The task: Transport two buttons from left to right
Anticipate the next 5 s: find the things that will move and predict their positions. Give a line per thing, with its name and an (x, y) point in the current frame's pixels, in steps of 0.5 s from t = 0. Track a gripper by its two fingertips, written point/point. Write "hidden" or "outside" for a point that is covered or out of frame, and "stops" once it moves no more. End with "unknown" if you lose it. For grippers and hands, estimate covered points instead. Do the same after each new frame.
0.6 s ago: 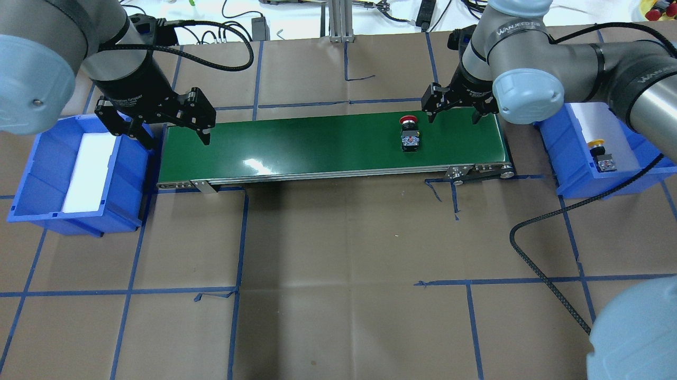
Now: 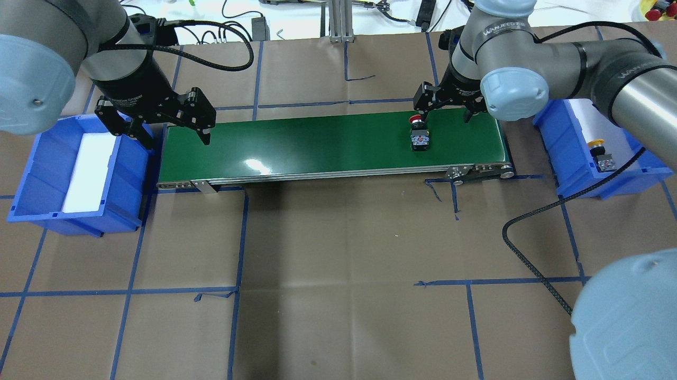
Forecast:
red-capped push button: (419, 132) (428, 132) (438, 132) (444, 128) (474, 109) (576, 75) (600, 74) (598, 87) (591, 103) (585, 113) (584, 116)
robot's right gripper: (425, 117)/(464, 119) (421, 122)/(459, 123) (421, 134)/(458, 135) (432, 137)/(451, 137) (456, 117)/(475, 116) (561, 79)/(582, 77) (598, 80)/(616, 76) (590, 92)/(606, 88) (586, 109)/(602, 105) (580, 120)/(595, 117) (578, 118)/(599, 114)

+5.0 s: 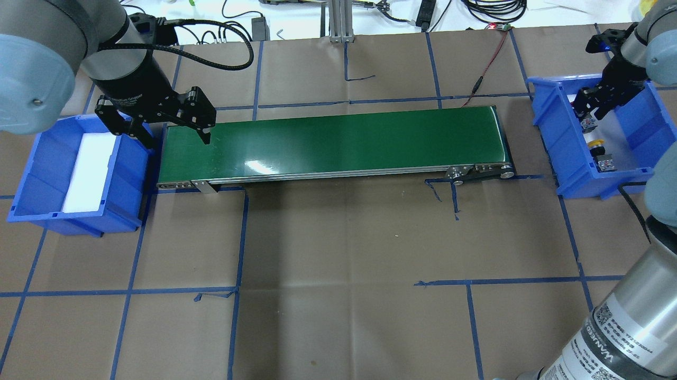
robot's right gripper: (578, 119)/(597, 115) (583, 104)/(618, 97) (610, 55)/(655, 43) (550, 60)/(605, 57) (488, 134)/(548, 132) (483, 145)/(543, 142) (478, 123)/(538, 121) (456, 127)/(516, 124) stops

